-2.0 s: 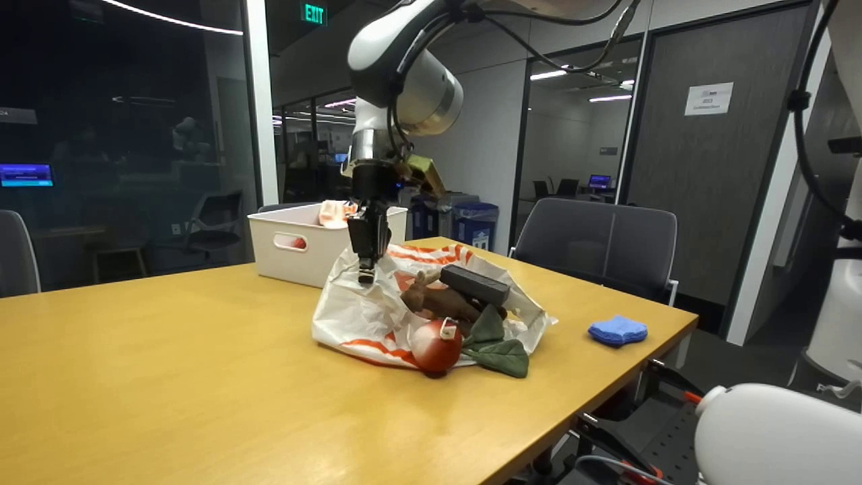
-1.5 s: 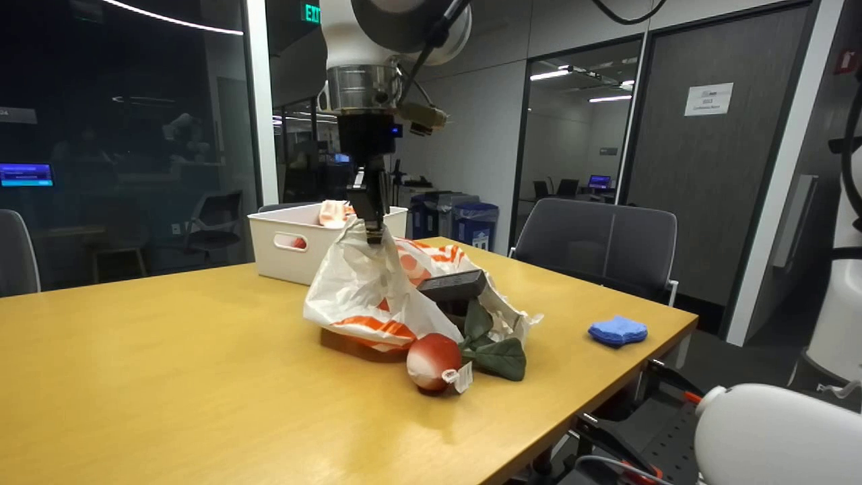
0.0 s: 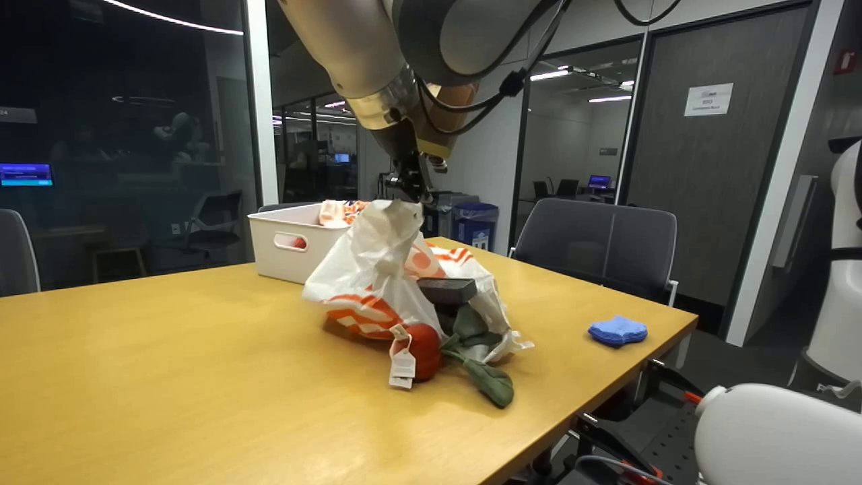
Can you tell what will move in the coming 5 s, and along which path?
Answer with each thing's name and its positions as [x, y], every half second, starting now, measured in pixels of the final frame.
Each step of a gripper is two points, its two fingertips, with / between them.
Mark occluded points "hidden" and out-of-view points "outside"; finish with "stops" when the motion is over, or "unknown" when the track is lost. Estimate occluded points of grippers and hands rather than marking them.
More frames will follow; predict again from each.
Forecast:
red plush radish with green leaves: [446, 354] [447, 354] [447, 354] [447, 354] [448, 356] [446, 355] [457, 340] [457, 353] [454, 366] stops
black rectangular box: [446, 291] [444, 294] [445, 294] [446, 294] [447, 296] [448, 296] [455, 292] [458, 300] [459, 307] stops
gripper: [439, 171]/[427, 199] [433, 185]/[419, 226] [440, 268]/[438, 309] [419, 310]/[426, 351] [422, 331]/[432, 369] [421, 344]/[424, 360] [448, 333]/[450, 338] [443, 306]/[451, 330] [439, 304]/[453, 335] [433, 323]/[452, 355] [427, 346]/[443, 376]

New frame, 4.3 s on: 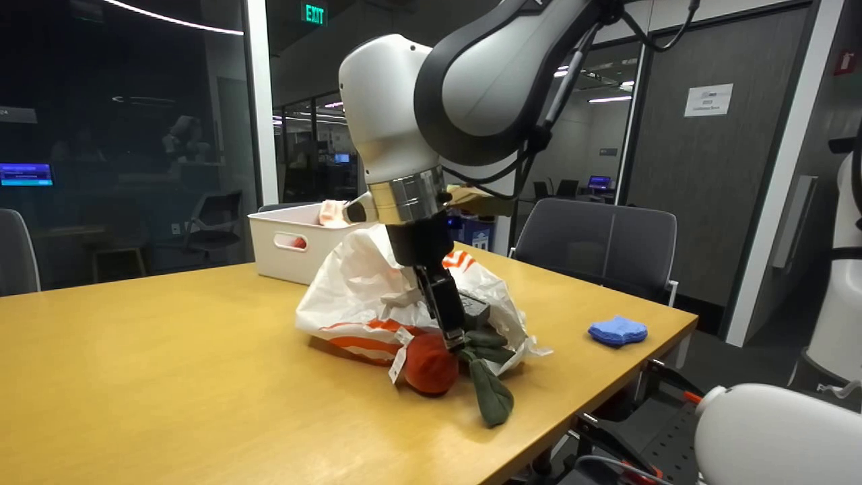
red plush radish with green leaves: [454, 366] [453, 366] [450, 367] [450, 364] [453, 319] [473, 255] [457, 238] [434, 246] [427, 260] [433, 277] [432, 284]
gripper: [437, 316]/[456, 346] [429, 336]/[448, 369] [425, 349]/[434, 370] [429, 355]/[431, 360] [440, 301]/[442, 307] [457, 237]/[459, 243] [446, 216]/[447, 222] [408, 240]/[409, 246] [410, 248]/[409, 253] [426, 276]/[426, 281] [403, 277]/[403, 282]

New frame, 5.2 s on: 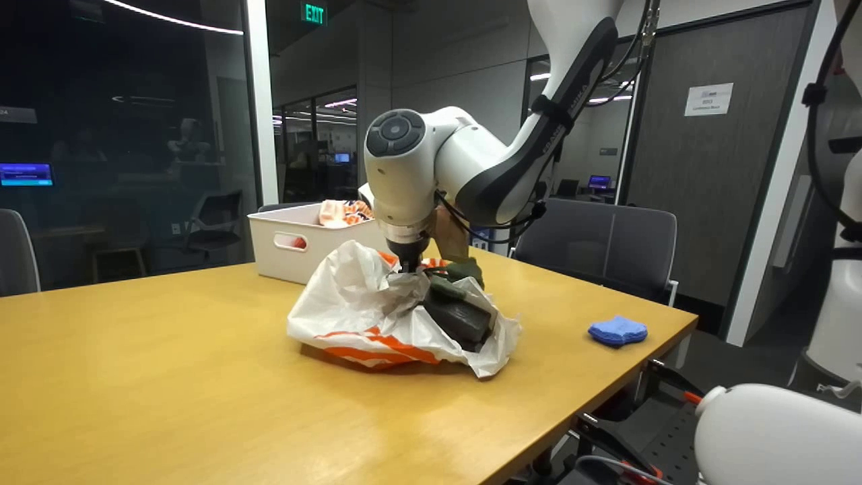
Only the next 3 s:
white and orange plastic bag: [399, 313] [399, 312] [400, 311] [402, 306] [403, 295] [404, 316] [405, 330]
black rectangular box: [458, 317] [456, 317] [454, 317] [459, 315] [470, 311] [477, 318] [478, 323]
gripper: [412, 270]/[411, 275] [418, 275]/[417, 281] [424, 251]/[420, 276] [439, 229]/[428, 270] [461, 172]/[451, 217] [478, 129]/[473, 181] [465, 142]/[457, 194]

